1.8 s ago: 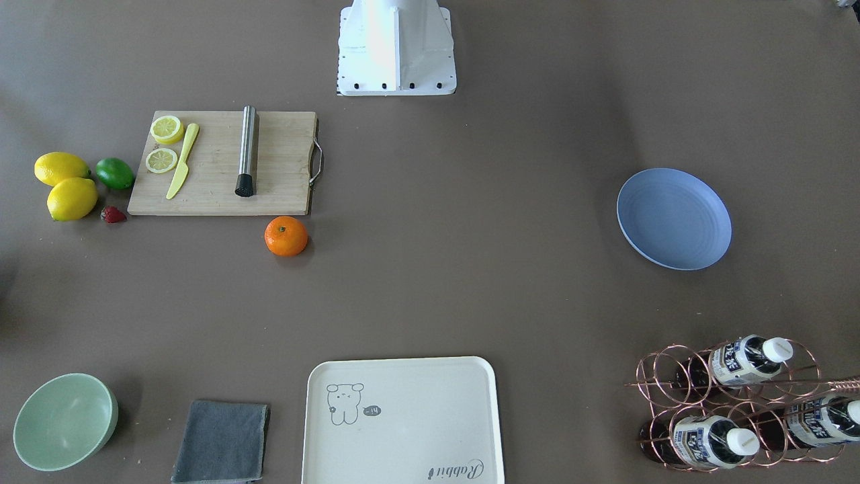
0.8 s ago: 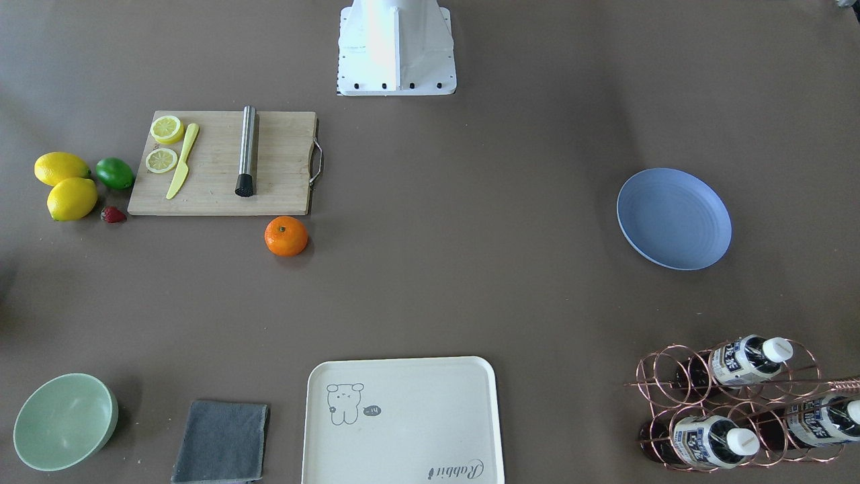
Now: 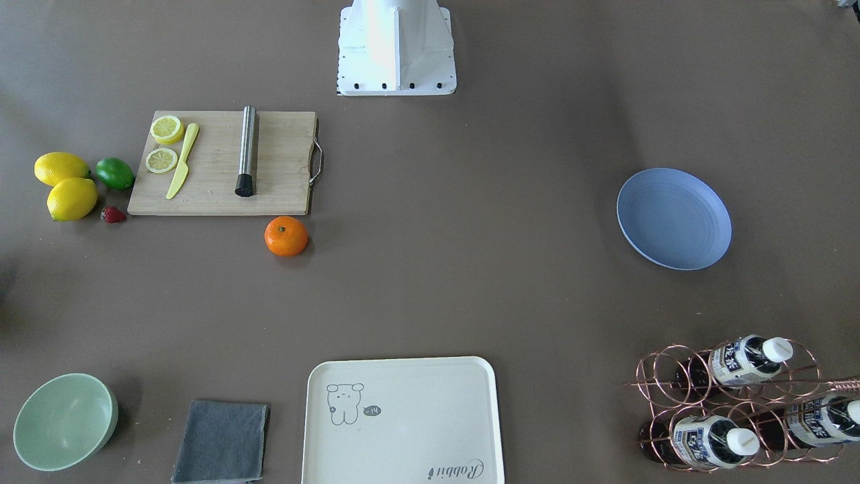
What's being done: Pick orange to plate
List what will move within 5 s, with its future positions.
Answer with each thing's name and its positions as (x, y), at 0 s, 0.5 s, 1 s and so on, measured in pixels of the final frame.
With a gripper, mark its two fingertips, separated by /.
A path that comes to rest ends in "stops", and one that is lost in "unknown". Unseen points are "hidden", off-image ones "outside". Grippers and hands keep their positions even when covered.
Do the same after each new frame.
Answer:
robot's left gripper: outside outside outside outside outside outside/(850, 145) (822, 171)/(778, 162) (785, 204)/(743, 194) (754, 224)/(714, 219) (743, 228)/(711, 224) (708, 226)/(706, 226)

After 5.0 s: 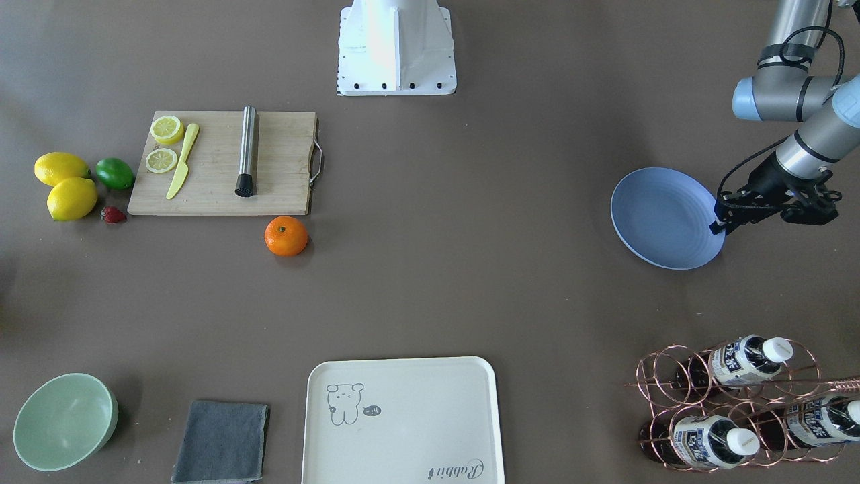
blue plate: (668, 218) (581, 212) (493, 206) (408, 200) (396, 205) (397, 212) stops
orange: (286, 237) (286, 237) (286, 237) (286, 237) (286, 237) (286, 237) (287, 237) (287, 237) (288, 237) (323, 227) (363, 216)
robot's left gripper: (708, 226)/(706, 226) (684, 216)/(682, 216) (572, 201)/(571, 201) (466, 183)/(465, 183) (451, 190)/(449, 190) (454, 194)/(452, 194) (476, 195)/(446, 200) (491, 199)/(453, 205) (508, 203)/(469, 209) (584, 209)/(543, 213) (672, 210)/(629, 212)
robot's right gripper: outside outside outside outside (24, 167)/outside (165, 185)/(115, 195) (272, 203)/(225, 208) (313, 222)/(269, 226) (313, 231)/(279, 233) (342, 227)/(308, 231) (393, 208)/(360, 212)

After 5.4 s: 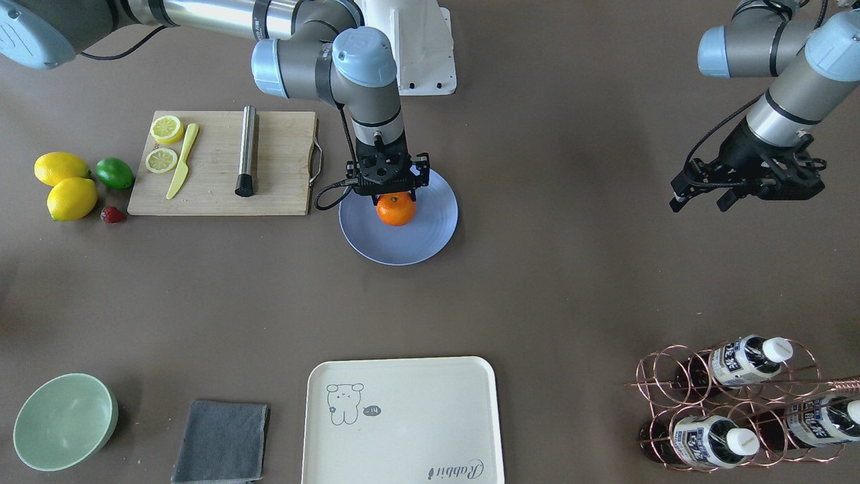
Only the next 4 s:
robot's left gripper: (717, 208)/(673, 208) (725, 207)/(680, 207) (753, 204)/(708, 200) (814, 193)/(767, 187) outside/(824, 164) outside stops
robot's right gripper: (415, 202)/(383, 205) (421, 197)/(383, 201) (369, 209)/(321, 214) (143, 246)/(84, 260) outside outside outside stops

